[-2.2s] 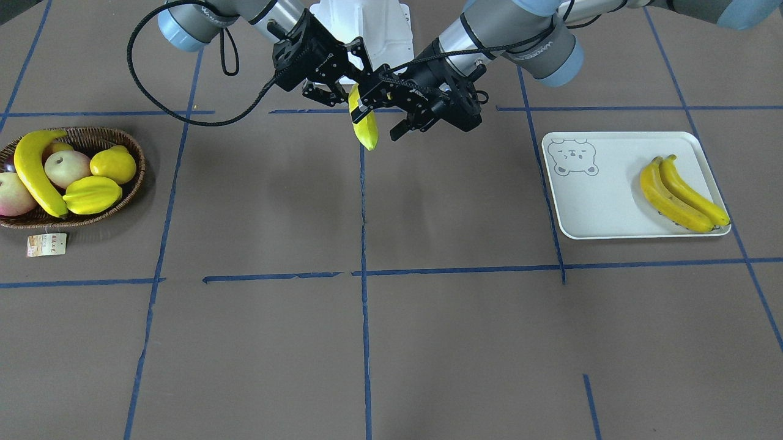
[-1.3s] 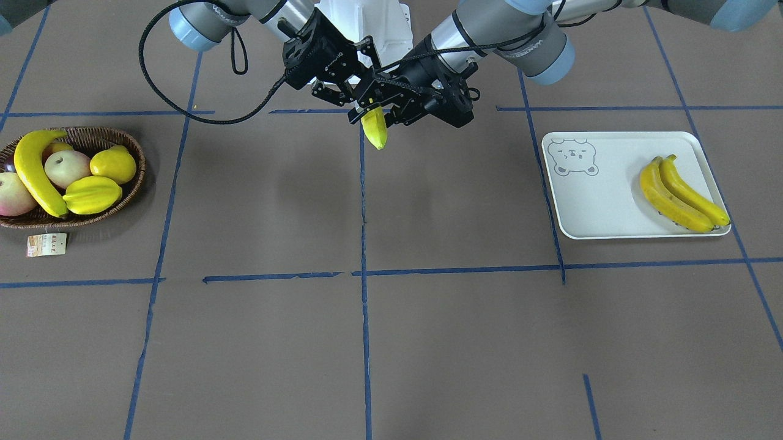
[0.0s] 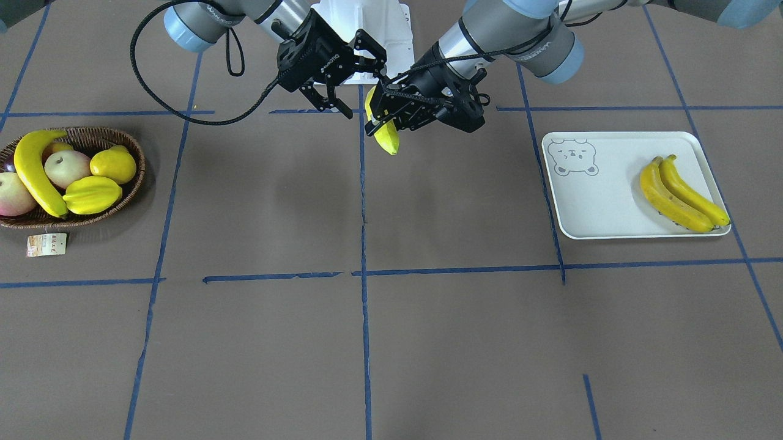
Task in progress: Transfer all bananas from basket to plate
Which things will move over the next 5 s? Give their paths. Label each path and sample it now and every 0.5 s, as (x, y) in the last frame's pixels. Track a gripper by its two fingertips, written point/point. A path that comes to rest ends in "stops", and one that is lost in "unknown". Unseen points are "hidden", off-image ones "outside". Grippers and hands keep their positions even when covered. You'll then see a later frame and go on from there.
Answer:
slender yellow banana: (380, 122) (457, 135) (533, 149) (595, 156) (628, 174) (638, 190) (639, 197) stops
robot's left gripper: (398, 147)/(384, 145) (471, 165)/(459, 169) (541, 167)/(530, 175) (612, 175)/(603, 184) (646, 189)/(639, 198) (653, 203)/(646, 212) (661, 203)/(649, 217) (670, 190)/(647, 211) (664, 185)/(640, 205) stops
robot's right gripper: (379, 90)/(343, 117) (323, 102)/(286, 124) (254, 131)/(215, 148) (176, 147)/(133, 163) (129, 147)/(85, 164) (120, 145)/(75, 163) (117, 145)/(72, 162) (80, 139)/(33, 158) (40, 125)/outside (36, 135)/outside (47, 141)/(0, 154)

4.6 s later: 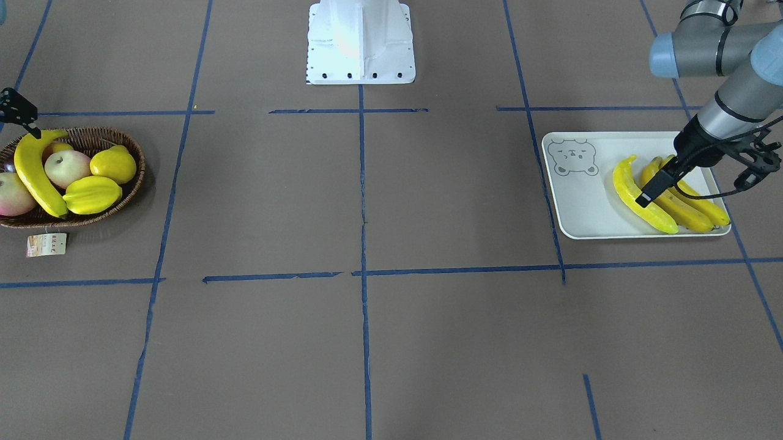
thick yellow banana: (35, 172) (35, 173) (35, 174) (38, 174) (41, 174) (25, 178) (25, 182) (51, 186) (102, 192) (221, 186) (310, 173)
robot's left gripper: (663, 185)/(639, 204) (663, 185)/(639, 204) (663, 185)/(639, 204) (663, 185)/(639, 204) (664, 183)/(640, 203) (662, 183)/(638, 202) (656, 185)/(632, 202) (606, 191)/(585, 207) (538, 188)/(515, 200) (483, 169)/(454, 175) (432, 162)/(404, 171)
robot's right gripper: (39, 137)/outside (48, 142)/(3, 155) (51, 145)/(13, 156) (49, 150)/(25, 157) (48, 149)/(26, 156) (30, 149)/(8, 155) (16, 150)/outside (48, 157)/(26, 166) (145, 165)/(125, 174) (264, 159)/(246, 168) (328, 141)/(311, 150)

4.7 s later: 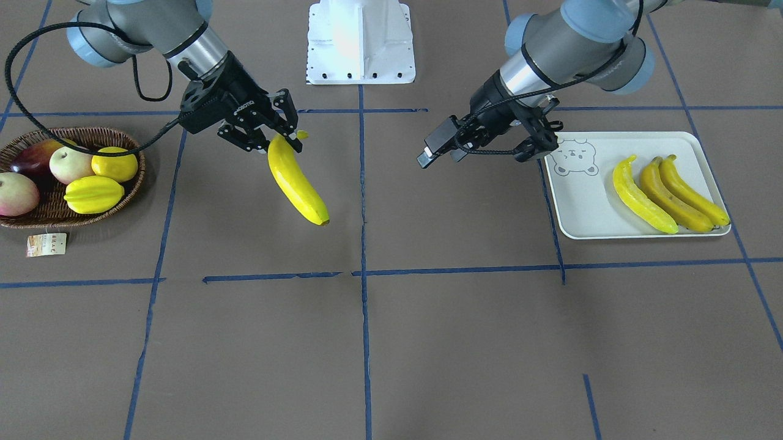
thick yellow banana: (295, 180) (324, 166) (353, 153) (369, 146) (370, 146) (372, 145) (377, 147) (437, 152) (505, 158) (574, 164) (609, 180)
robot's left gripper: (453, 160)/(422, 165) (418, 162)/(393, 173) (404, 160)/(380, 172) (393, 156)/(369, 167) (384, 162)/(371, 169) (382, 165)/(372, 170) (386, 166)/(375, 171) (408, 176)/(398, 182) (469, 182)/(457, 189) (583, 184)/(572, 194) (626, 200)/(615, 210)
robot's right gripper: (299, 150)/(281, 159) (346, 134)/(329, 143) (368, 121)/(351, 131) (375, 117)/(358, 127) (377, 117)/(359, 127) (376, 117)/(360, 126) (377, 116)/(347, 132) (358, 111)/(317, 130) (302, 128)/(257, 139) (220, 130)/(169, 141) (134, 132)/(77, 147)

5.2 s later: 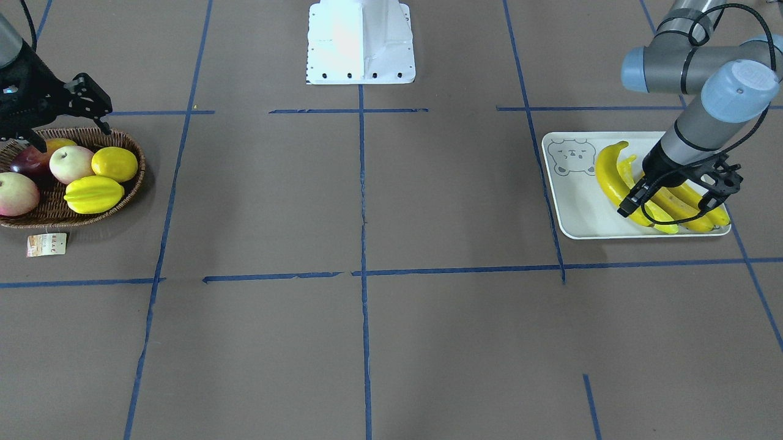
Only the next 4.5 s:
robot's left gripper: (630, 204)/(620, 213) (642, 199)/(630, 210) (663, 182)/(637, 199) (741, 172)/(703, 174) outside/(764, 142) outside/(778, 128) outside/(780, 126) outside stops
robot's right gripper: (110, 132)/(53, 148) (94, 132)/(37, 149) (70, 131)/(10, 149) outside outside outside outside stops

